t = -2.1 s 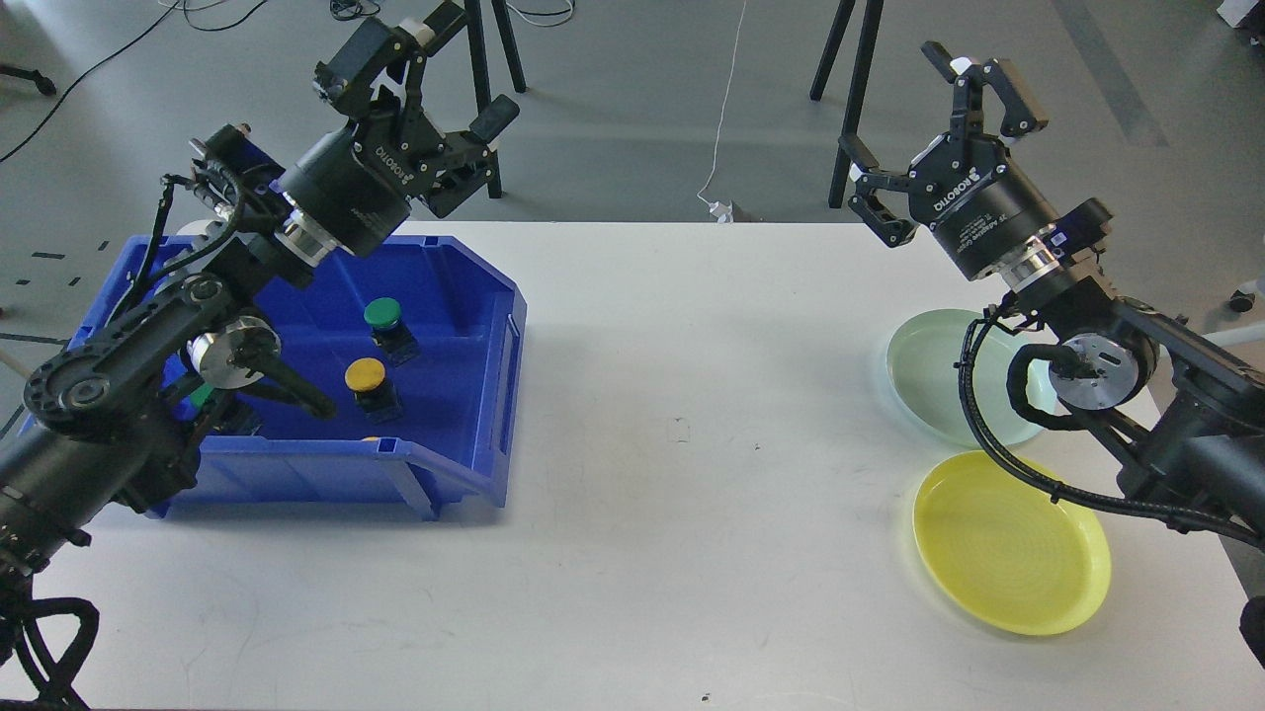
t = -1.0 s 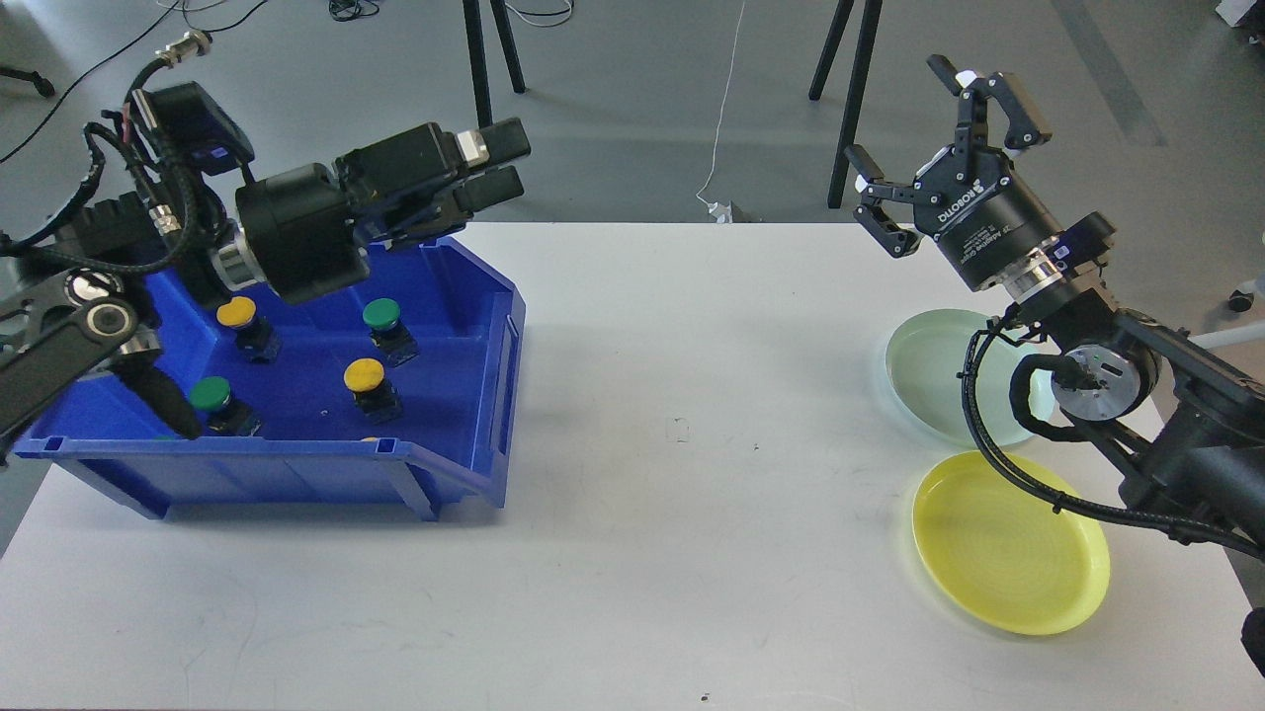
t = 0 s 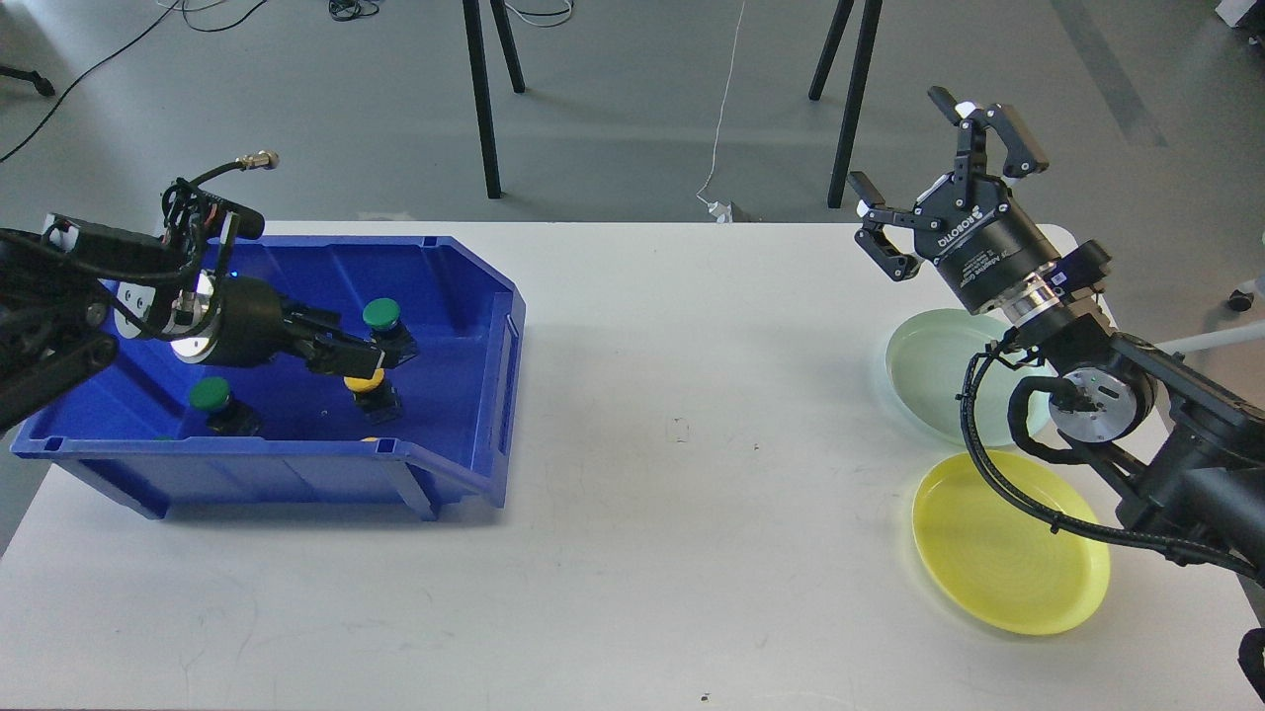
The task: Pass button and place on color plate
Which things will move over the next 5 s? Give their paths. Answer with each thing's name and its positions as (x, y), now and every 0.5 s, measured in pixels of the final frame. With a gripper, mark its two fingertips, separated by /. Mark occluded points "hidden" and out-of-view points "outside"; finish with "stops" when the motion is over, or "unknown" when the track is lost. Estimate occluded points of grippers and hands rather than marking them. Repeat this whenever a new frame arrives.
yellow push button: (372, 389) (372, 389) (374, 389) (377, 381) (410, 319) (614, 281) (679, 280) stops
robot's left gripper: (388, 355)/(331, 328) (401, 377)/(345, 351) (397, 392)/(346, 370) (377, 385)/(376, 385) (389, 294)/(388, 293) (590, 222)/(590, 223) (658, 265)/(658, 267) stops
robot's right gripper: (934, 92)/(858, 169) (937, 96)/(861, 172) (937, 104)/(861, 180) (940, 107)/(864, 182) (971, 89)/(888, 163) (1105, 108)/(1006, 180) (893, 221)/(846, 291) (804, 239)/(779, 300) (841, 191)/(771, 274) (768, 251)/(722, 334) (748, 229)/(698, 314)

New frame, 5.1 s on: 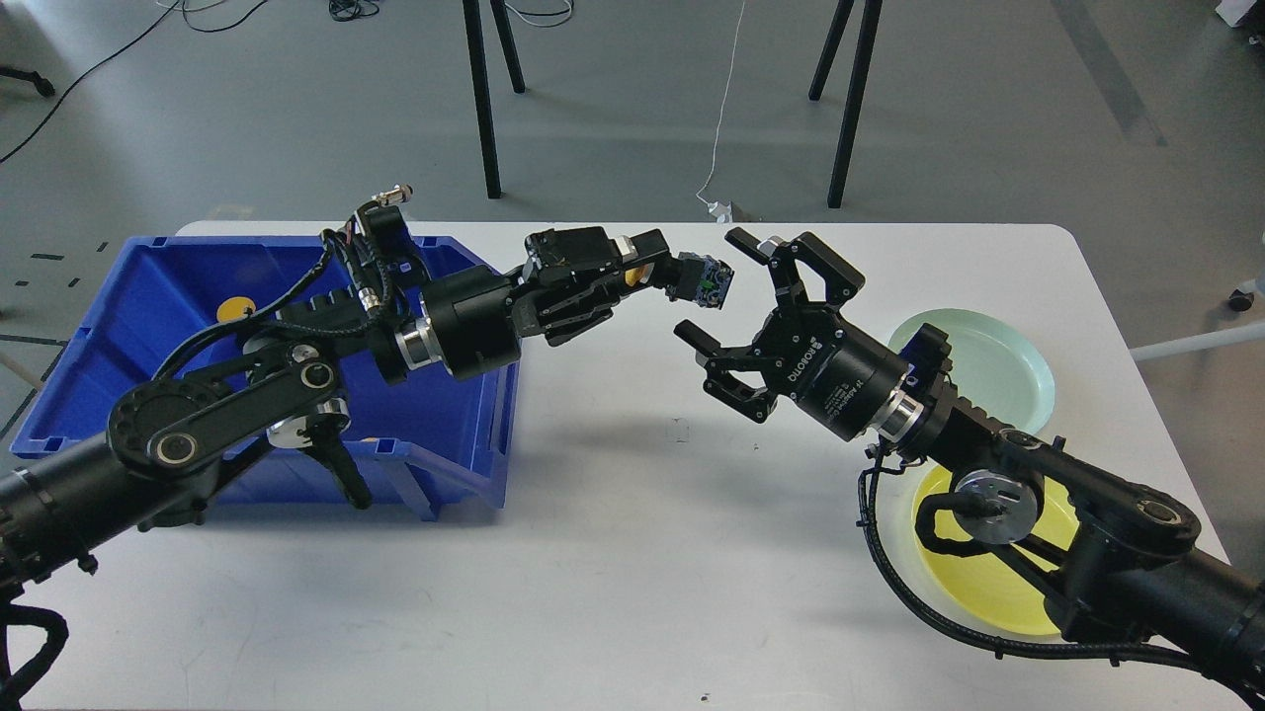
yellow push button: (682, 277) (679, 280) (676, 284) (738, 288) (932, 366) (1092, 501) (1078, 520) (1025, 507) (996, 500) stops
robot's left gripper: (658, 267)/(658, 269) (657, 270)/(657, 272) (657, 267)/(656, 275) (649, 243)/(644, 293) (645, 242)/(639, 293) (635, 234)/(633, 287) (633, 238)/(631, 291) (623, 185)/(633, 245) (408, 169)/(392, 204) (279, 332)/(224, 304) (267, 371)/(214, 343)
robot's right gripper: (735, 233)/(687, 318) (691, 260)/(670, 299) (685, 269)/(680, 280) (689, 270)/(689, 271) (951, 328)/(951, 328) (1132, 503)/(1124, 525) (1117, 487)/(1091, 541) (1111, 477)/(1072, 551) (1197, 227)/(1095, 304) (1131, 140)/(1021, 221) (1135, 160)/(1029, 239)

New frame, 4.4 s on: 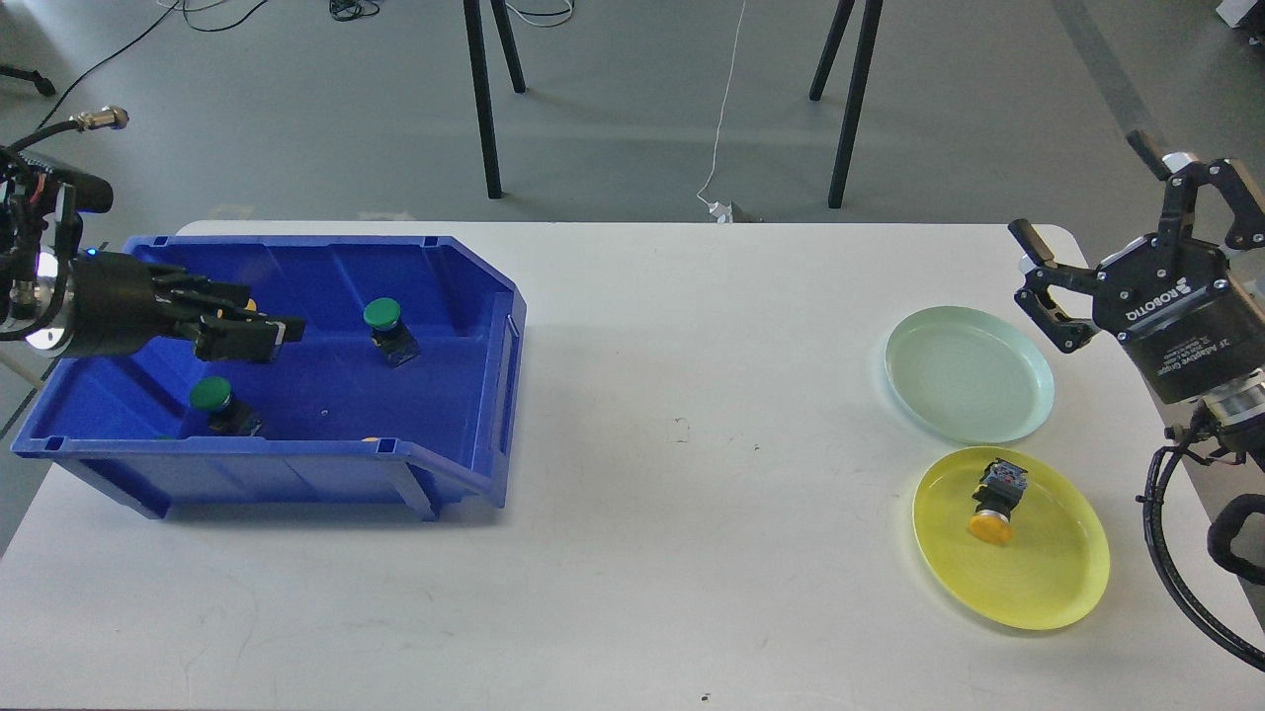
green push button: (223, 409) (225, 409) (226, 409) (229, 409) (239, 397) (249, 386) (339, 287) (572, 229) (686, 301) stops
robot's left gripper: (291, 327)/(237, 301) (267, 368)/(214, 340) (251, 390)/(197, 365) (250, 396)/(201, 372) (245, 406)/(205, 388) (232, 397)/(225, 394) (293, 282)/(287, 279) (585, 211)/(582, 215) (661, 284)/(659, 289) stops
robot's right gripper: (1133, 137)/(1022, 217) (1135, 159)/(1029, 238) (1132, 164)/(1027, 242) (1130, 172)/(1026, 249) (1131, 174)/(1027, 251) (1131, 179)/(1028, 256) (1137, 174)/(1032, 251) (1151, 169)/(1045, 247) (941, 266)/(889, 336) (781, 279)/(734, 348) (729, 267)/(680, 338)

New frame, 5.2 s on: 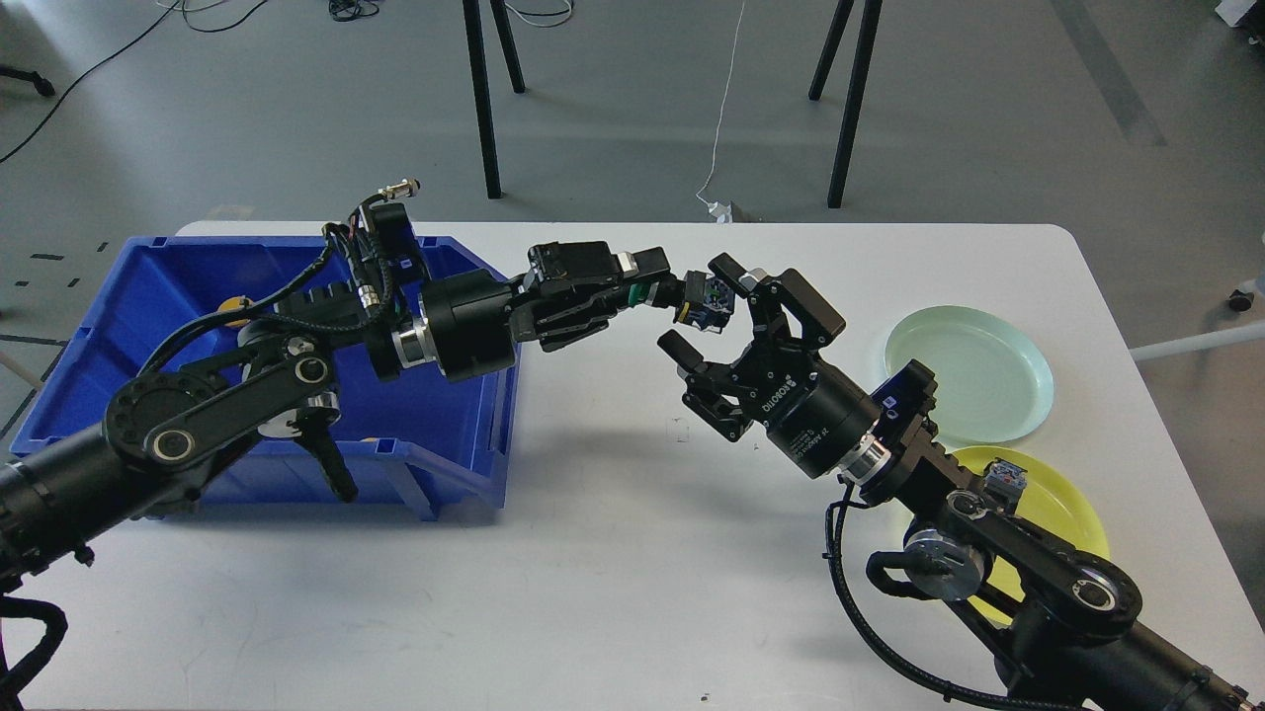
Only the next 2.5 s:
green push button: (684, 296) (681, 298) (688, 294) (890, 311) (1010, 346) (984, 387)
robot's left gripper: (658, 281)/(657, 286) (656, 281)/(654, 287) (648, 249)/(641, 294) stops
robot's right gripper: (713, 263)/(667, 329) (686, 280)/(686, 280) (699, 273)/(699, 273) (959, 260)/(959, 260) (1025, 327)/(1023, 352) (1035, 323)/(1031, 365)

